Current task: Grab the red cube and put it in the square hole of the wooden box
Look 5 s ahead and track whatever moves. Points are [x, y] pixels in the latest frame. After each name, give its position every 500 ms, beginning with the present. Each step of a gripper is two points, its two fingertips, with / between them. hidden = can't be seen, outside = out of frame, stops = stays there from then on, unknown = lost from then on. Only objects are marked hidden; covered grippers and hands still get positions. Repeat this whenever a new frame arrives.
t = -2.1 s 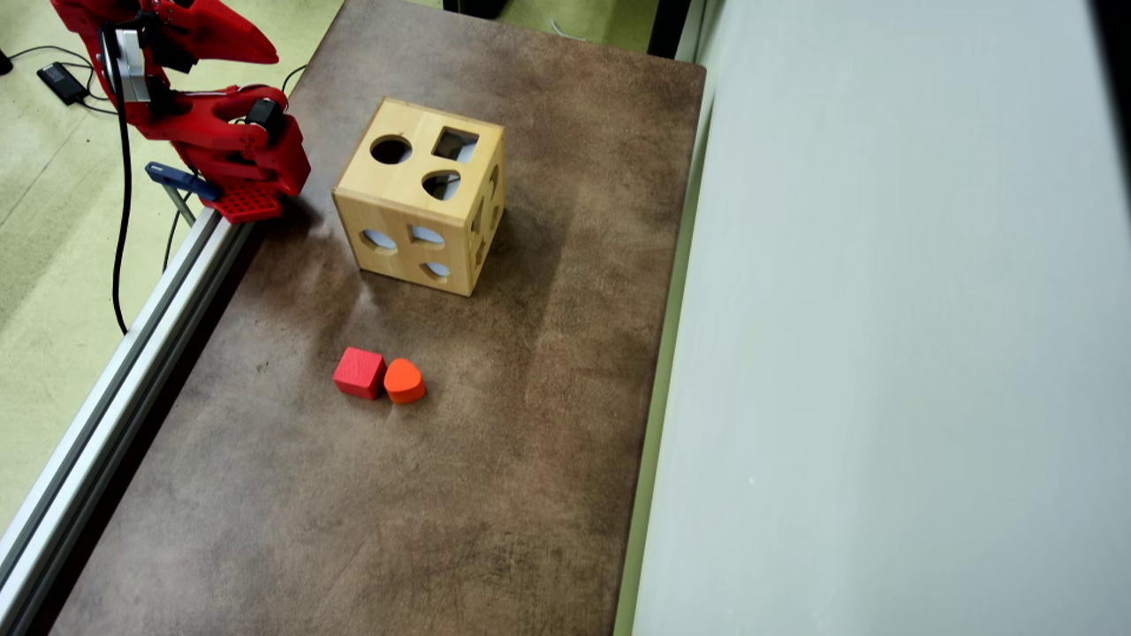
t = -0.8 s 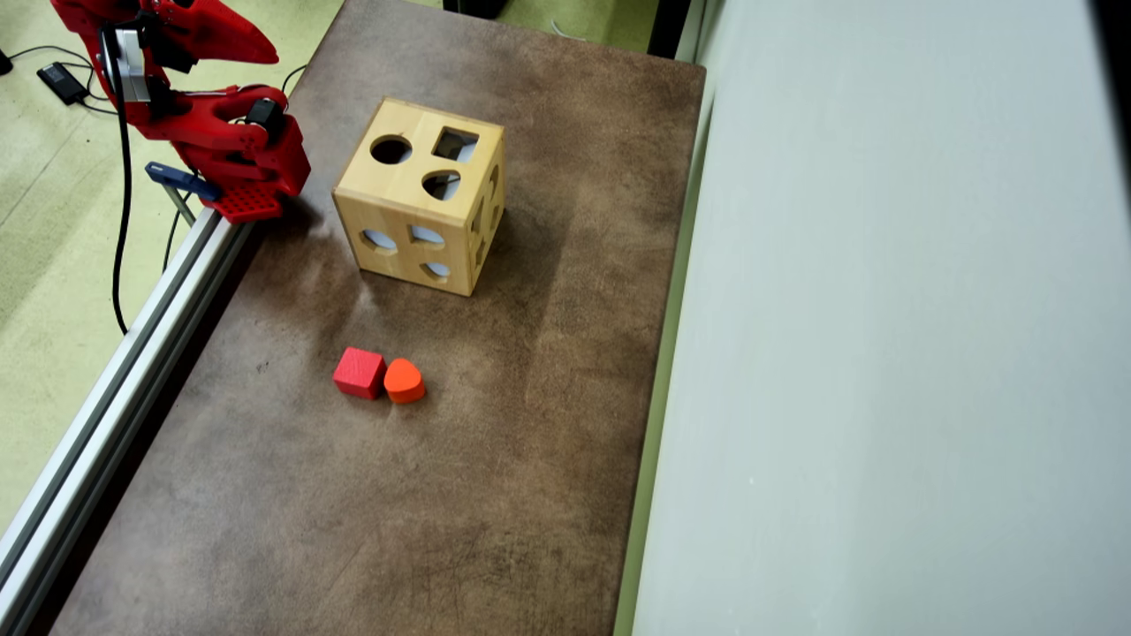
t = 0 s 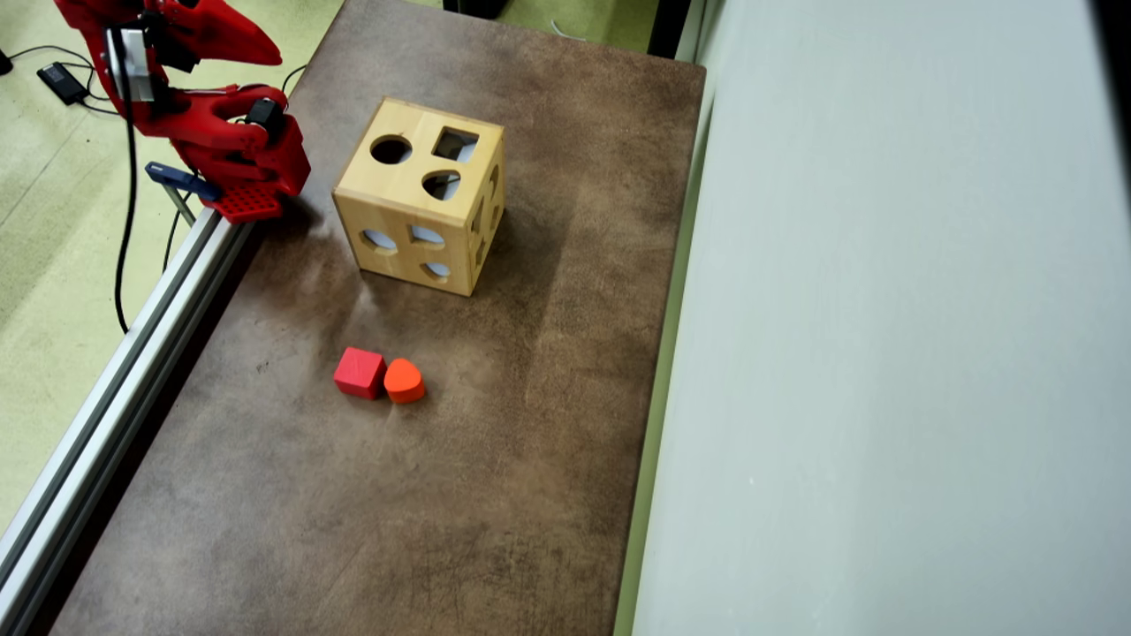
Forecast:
gripper: [296, 57]/[296, 58] [338, 86]/[338, 87] [342, 83]/[341, 84] [290, 184]/[289, 184] [275, 232]/[273, 232] [294, 288]/[293, 288] [311, 322]/[310, 322] [319, 335]/[318, 335] [343, 348]/[342, 348] [347, 341]/[337, 337] [350, 348]/[325, 338]

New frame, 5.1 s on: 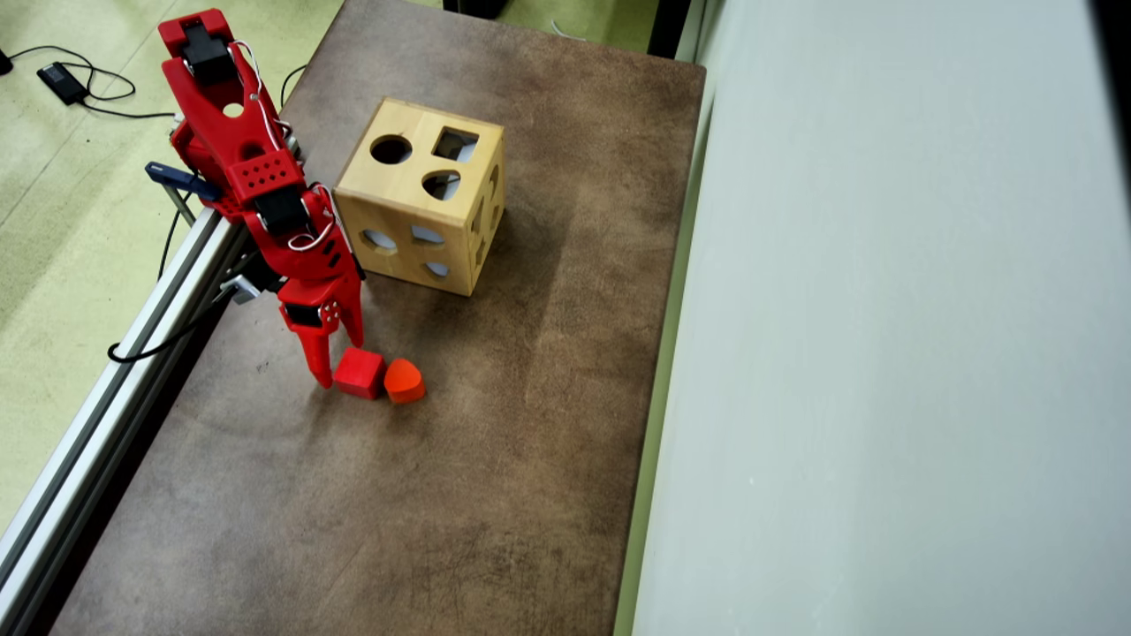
gripper: [352, 352]/[323, 341] [353, 354]/[321, 341] [352, 354]/[315, 338] [356, 349]/[305, 328] [361, 340]/[309, 319] [364, 345]/[312, 324] [367, 352]/[316, 332] [366, 351]/[317, 331] [367, 353]/[333, 339] [369, 355]/[347, 346] [368, 355]/[347, 347]

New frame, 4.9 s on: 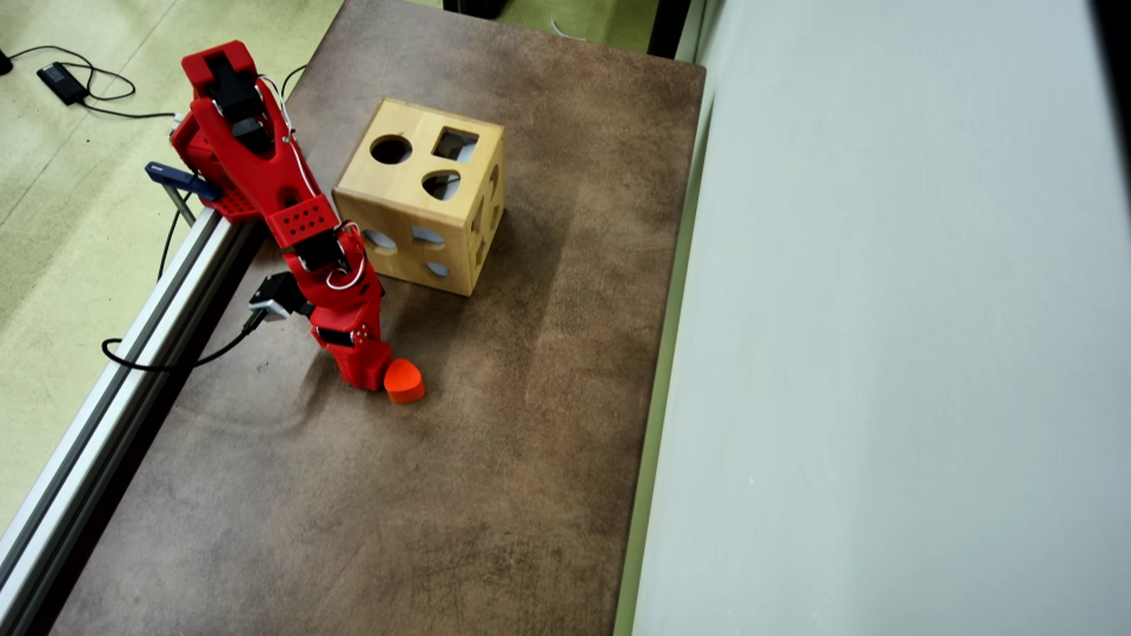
red cube: [368, 366] [369, 364] [368, 329] [362, 277] [376, 203] [426, 134] [422, 122] [407, 125] [408, 122] [423, 108] [450, 107]
gripper: [368, 355]/[347, 347] [372, 358]/[350, 351] [369, 324]/[346, 318] [365, 278]/[340, 278] [383, 208]/[356, 218] [433, 134]/[413, 155] [422, 128]/[404, 149] [403, 130]/[385, 150] [403, 130]/[385, 150] [412, 106]/[401, 127] [451, 115]/[441, 136]

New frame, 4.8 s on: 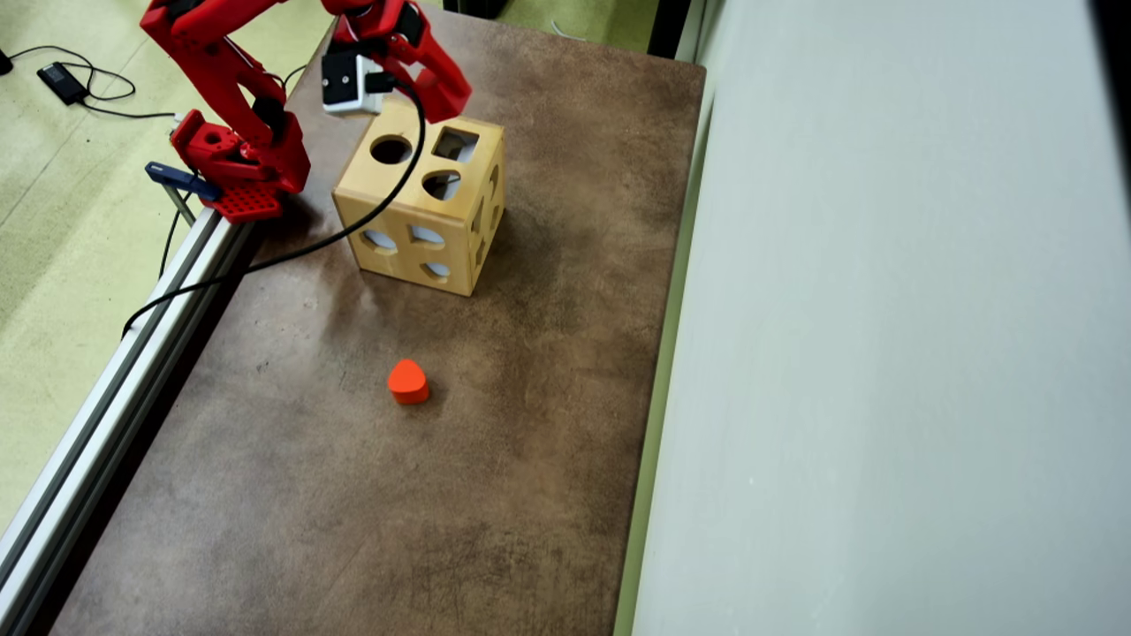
red cube: [442, 95] [461, 124] [458, 127] [454, 130] [452, 133] [454, 136] [454, 137] [455, 140] [455, 144] [456, 147] hidden
gripper: [439, 99]/[429, 121] [454, 125]/[444, 146] [446, 120]/[437, 140] [438, 128]/[430, 148] [439, 132]/[428, 151] [439, 126]/[429, 145] [439, 136]/[427, 155] [436, 137]/[425, 156] [435, 139]/[422, 159] [445, 147]/[423, 179] [444, 122]/[423, 157]

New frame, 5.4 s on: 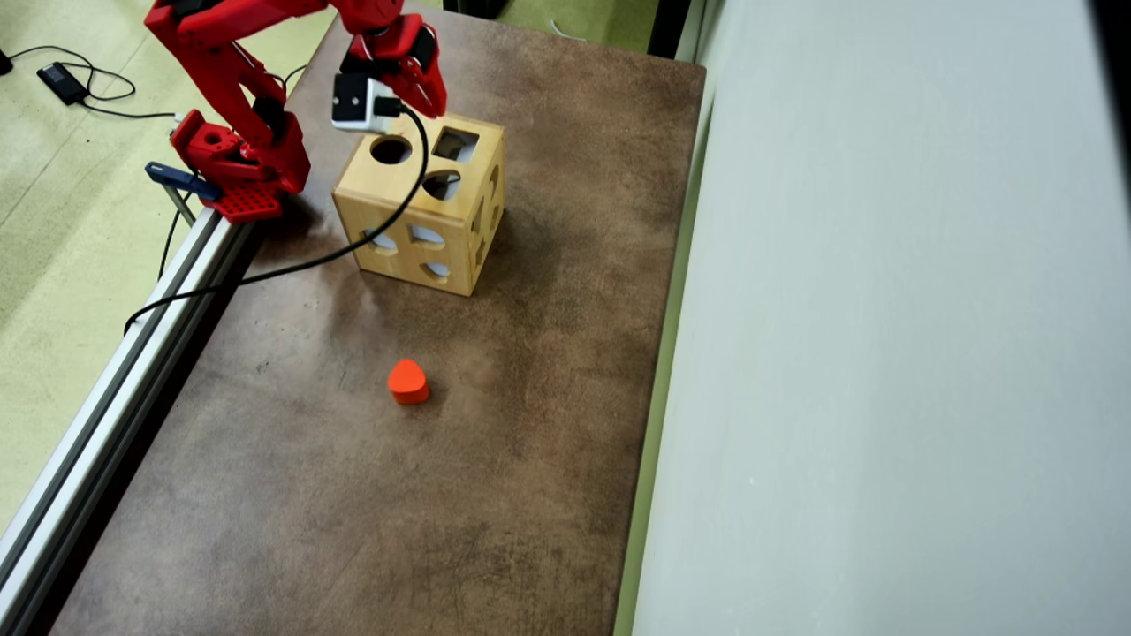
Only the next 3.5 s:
gripper: [442, 111]/[441, 113] [390, 56]/[389, 57] [301, 30]/[301, 31] [266, 27]/[266, 29] [284, 58]/[283, 59] stops

